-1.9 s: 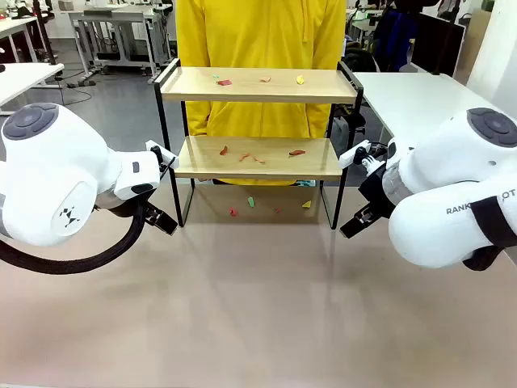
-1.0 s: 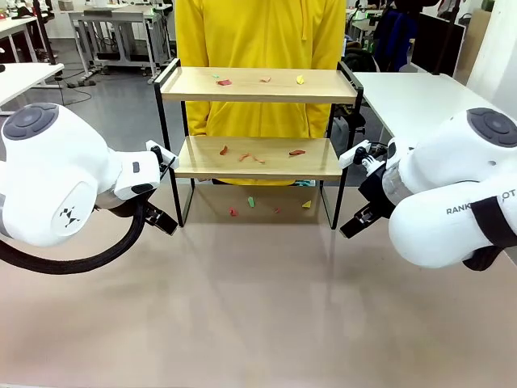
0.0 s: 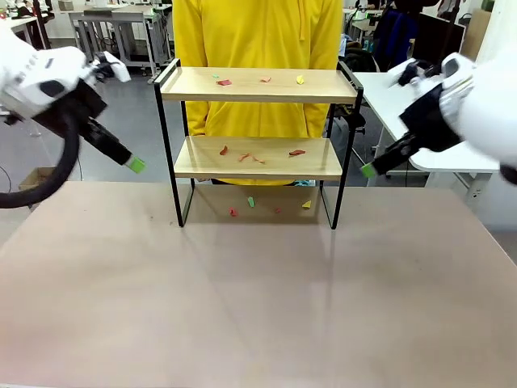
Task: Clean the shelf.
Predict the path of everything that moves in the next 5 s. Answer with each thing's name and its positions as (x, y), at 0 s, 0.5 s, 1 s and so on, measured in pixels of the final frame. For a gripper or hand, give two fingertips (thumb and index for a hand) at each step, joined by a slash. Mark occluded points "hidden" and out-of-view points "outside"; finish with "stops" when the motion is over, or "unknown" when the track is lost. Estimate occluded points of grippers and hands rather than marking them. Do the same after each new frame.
robot's left gripper: (141, 169)/(124, 151) (112, 169)/(118, 148) (116, 169)/(121, 148) (113, 163)/(118, 144) (111, 163)/(120, 151) (106, 161)/(115, 141) (110, 163)/(118, 142) (104, 157)/(114, 136) (98, 151)/(110, 131) stops
robot's right gripper: (388, 155)/(365, 172) (421, 143)/(418, 162) (420, 144)/(417, 163) (424, 142)/(421, 160) (414, 126)/(420, 141) (412, 137)/(423, 153) (412, 132)/(422, 147) (414, 126)/(424, 141) stops

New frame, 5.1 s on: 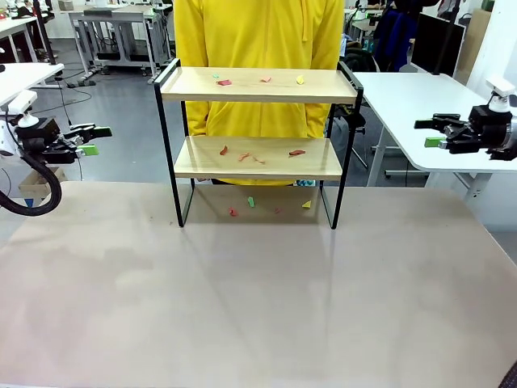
turquoise microfiber duster: (305, 179) (357, 105) (375, 87) (376, 82) (373, 79) (369, 77) (367, 75) stops
hand on the right: outside (359, 99)/(355, 112) (378, 80)/(381, 94) (378, 74)/(383, 88) (375, 72)/(380, 85) (371, 69)/(376, 83) (369, 66)/(374, 80) stops
robot's right gripper: (415, 127)/(425, 141) (415, 127)/(425, 141) (415, 127)/(425, 141) (415, 127)/(425, 141) (415, 126)/(426, 141) (448, 99)/(448, 109) (447, 70)/(433, 77) (442, 73)/(426, 80) (440, 68)/(421, 74) (412, 73)/(380, 75) (411, 90)/(374, 90)

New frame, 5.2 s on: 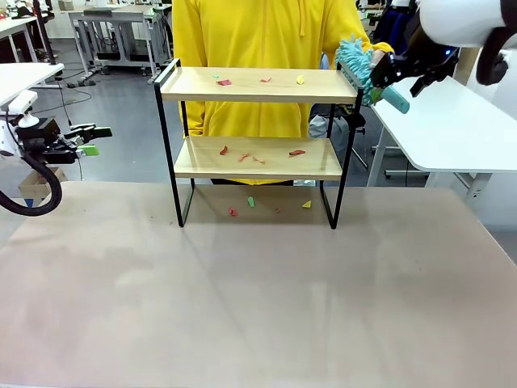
turquoise microfiber duster: (367, 74) (371, 75) (375, 77) (379, 78) (380, 79) (382, 79) (405, 100) (460, 150) (459, 210) (429, 264) (425, 272)
robot's right gripper: (406, 99)/(376, 100) (401, 106)/(383, 107) (399, 106)/(393, 106) (403, 106)/(397, 106) (402, 107)/(397, 107) (402, 107)/(397, 107) (433, 113)/(428, 114) outside outside (503, 231)/(507, 234) (503, 231)/(507, 234)

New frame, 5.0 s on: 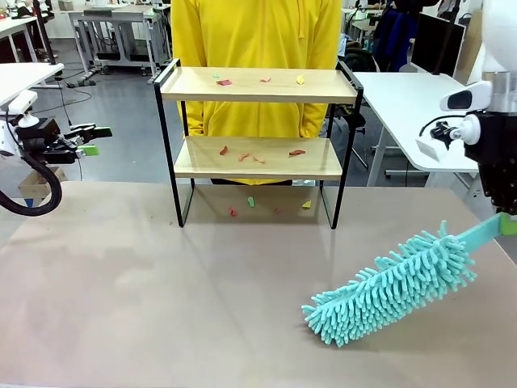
turquoise microfiber duster: (425, 272) (425, 272) (425, 272) (425, 272) (425, 272) (425, 271) (425, 270) (420, 249) (396, 185) (326, 79) (257, 20)
hand on the left: outside (241, 112)/(242, 117) (285, 52)/(294, 55) (291, 63)/(298, 71) (292, 63)/(300, 71) (294, 63)/(302, 72) (294, 63)/(302, 72) (295, 60)/(303, 68) (296, 55)/(306, 61) (294, 63)/(303, 71) (296, 65)/(305, 73)
robot's right gripper: (503, 231)/(507, 234) (503, 230)/(507, 234) (503, 230)/(507, 234) (503, 230)/(507, 234) (503, 230)/(508, 234) (503, 230)/(508, 234) (503, 230)/(507, 234) (501, 225)/(505, 229) outside (449, 39)/(448, 34) (343, 13)/(337, 7)

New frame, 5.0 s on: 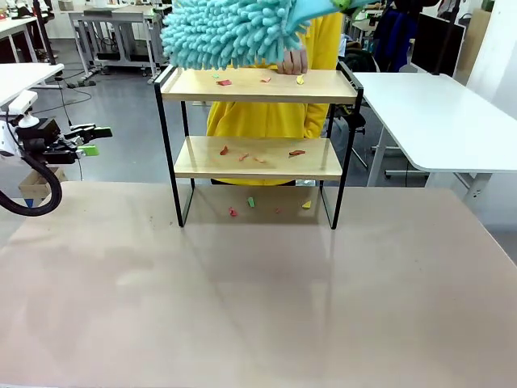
turquoise microfiber duster: (257, 20) (240, 10) (221, 9) (198, 21) (175, 33) (177, 56) (185, 62) (196, 62) (242, 60) (300, 67) (346, 71)
small green paper scrap: (216, 77) (216, 77) (216, 77) (216, 77) (216, 77) (216, 77) (216, 77) (216, 77) hidden hidden (352, 205)
red paper scrap: (224, 82) (224, 82) (224, 82) (224, 82) (224, 82) (224, 82) (224, 82) (229, 82) (261, 88) (303, 125) (335, 164)
salmon pink paper scrap: (266, 80) (266, 80) (266, 80) (266, 80) (266, 80) (266, 80) (266, 80) (266, 80) (277, 93) (333, 160) (377, 217)
yellow paper scrap: (300, 80) (300, 80) (300, 80) (300, 80) (300, 80) (300, 80) (300, 80) (300, 80) (302, 92) (314, 152) (323, 200)
hand on the left: (296, 65)/(305, 73) (295, 59)/(305, 63) (295, 56)/(305, 57) outside outside outside outside outside outside outside outside
robot's right gripper: (343, 13)/(337, 7) (340, 8)/(333, 2) outside (186, 6)/(178, 3) (173, 33)/(165, 31) (178, 75)/(170, 73) (183, 80)/(176, 79) (194, 82)/(187, 81) (245, 81)/(238, 81) (338, 105)/(331, 105) (362, 120)/(355, 120)

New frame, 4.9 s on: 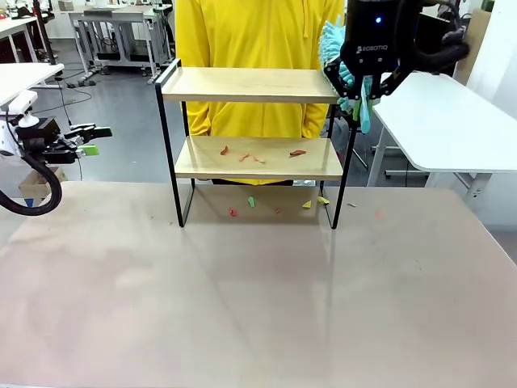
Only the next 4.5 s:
turquoise microfiber duster: (346, 73) (348, 65) (362, 20) (311, 19) (264, 90) (266, 208) (305, 252) (319, 273) stops
red paper scrap: (338, 155) (326, 199) (324, 208) stops
salmon pink paper scrap: (378, 213) (371, 234) (369, 238) stops
robot's right gripper: (365, 119)/(358, 119) (360, 110)/(353, 110) (393, 41)/(385, 39) (347, 45)/(341, 44) (342, 125)/(339, 128) (351, 222)/(351, 226) (390, 260)/(392, 265) (398, 256)/(400, 261) stops

